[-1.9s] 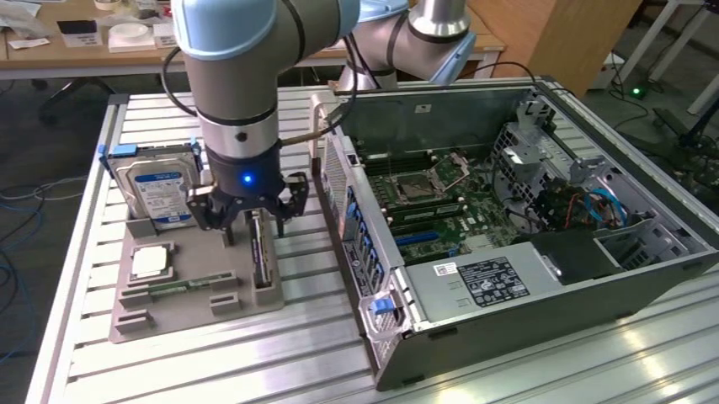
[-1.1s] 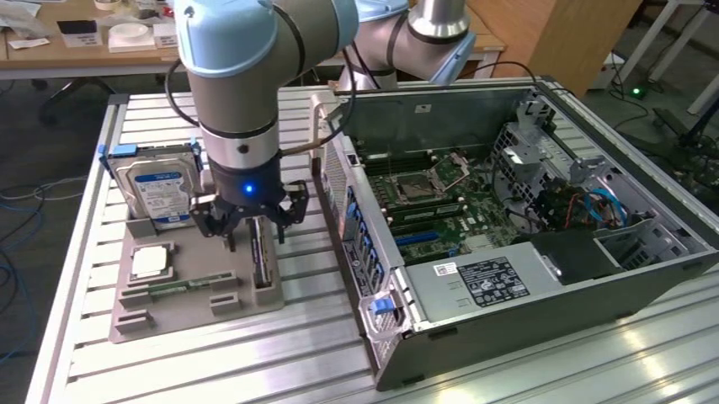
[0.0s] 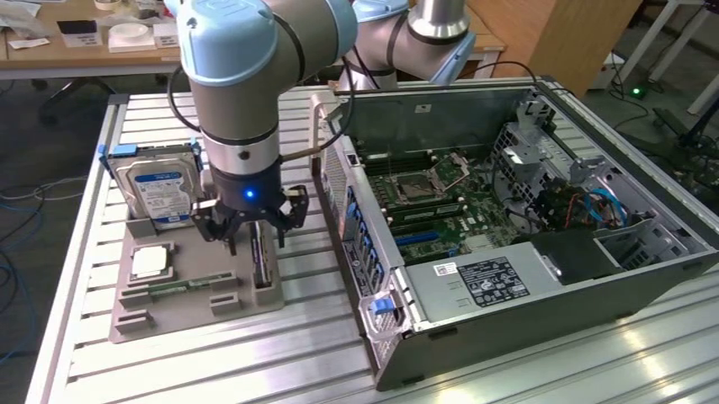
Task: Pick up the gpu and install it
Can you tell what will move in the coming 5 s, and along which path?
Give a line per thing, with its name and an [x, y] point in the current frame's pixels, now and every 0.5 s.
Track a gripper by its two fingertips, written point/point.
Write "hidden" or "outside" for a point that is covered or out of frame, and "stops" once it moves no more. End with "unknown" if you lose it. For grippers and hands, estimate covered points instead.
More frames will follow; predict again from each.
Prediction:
gripper: [278, 245]/[235, 252] [278, 247]/[235, 254] [275, 248]/[238, 254] [274, 249]/[239, 254] [272, 249]/[242, 254] [269, 248]/[244, 252] [269, 248]/[244, 252] [267, 248]/[248, 251] stops

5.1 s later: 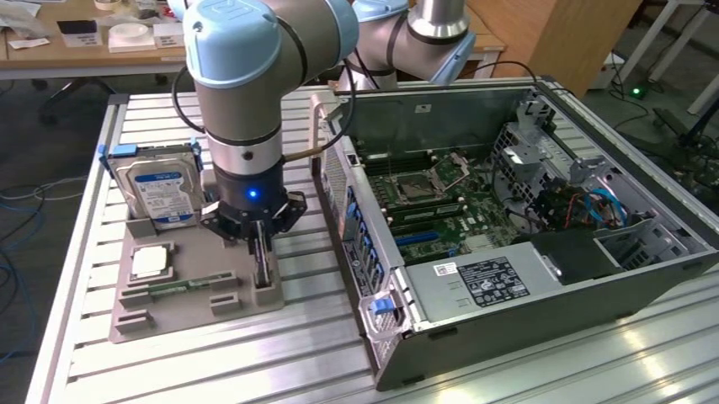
graphics card: [261, 248] [260, 242] [259, 236] [256, 226] [255, 214] [253, 202] [250, 189] [248, 173] [246, 157] [243, 142] [241, 128]
gripper: [266, 249]/[253, 251] [265, 246]/[252, 248] [264, 237]/[250, 239] [262, 227]/[248, 229] [261, 216]/[246, 218] [259, 204]/[244, 206] [258, 192]/[242, 194] [256, 179]/[240, 181] [255, 165]/[238, 166] [253, 150]/[236, 151] [251, 134]/[233, 135]

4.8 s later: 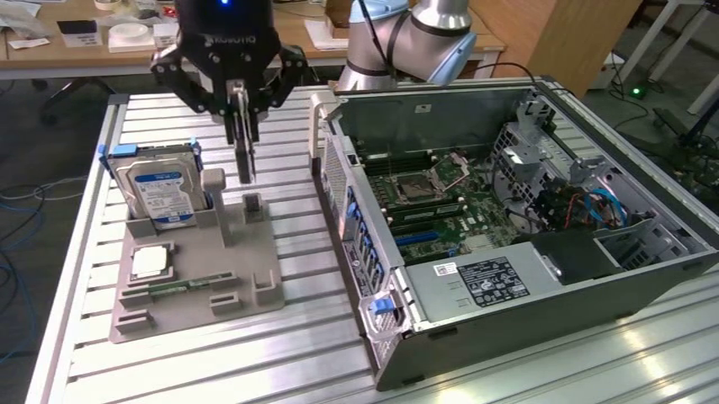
graphics card: [242, 132] [240, 122] [248, 122] [273, 119] [317, 117] [339, 116] [355, 115] [373, 114] [390, 113] [408, 112] [424, 111]
gripper: [252, 140]/[234, 141] [251, 132]/[233, 133] [254, 132]/[235, 133] [271, 130]/[253, 132] [320, 126]/[304, 128] [338, 125]/[322, 126] [355, 124]/[340, 125] [371, 123]/[356, 124] [388, 122]/[374, 122] [404, 120]/[389, 121] [418, 119]/[404, 120]

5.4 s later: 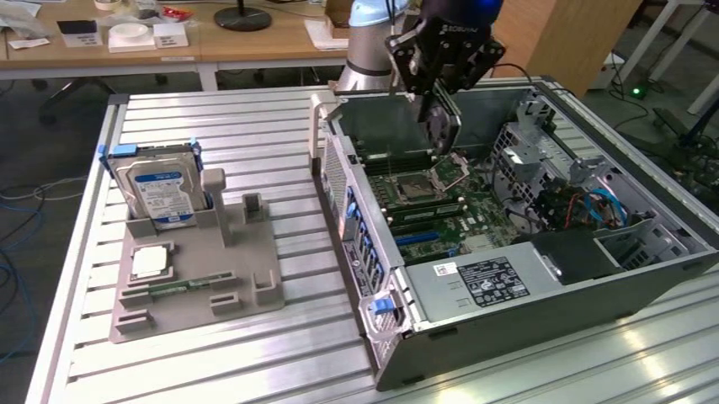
graphics card: [437, 110] [451, 109] [465, 108] [479, 108] [491, 107] [499, 106] stops
gripper: [430, 119]/[416, 120] [444, 118]/[430, 119] [458, 117]/[445, 118] [472, 116]/[460, 117] [487, 115]/[475, 116] [497, 114]/[485, 115] stops

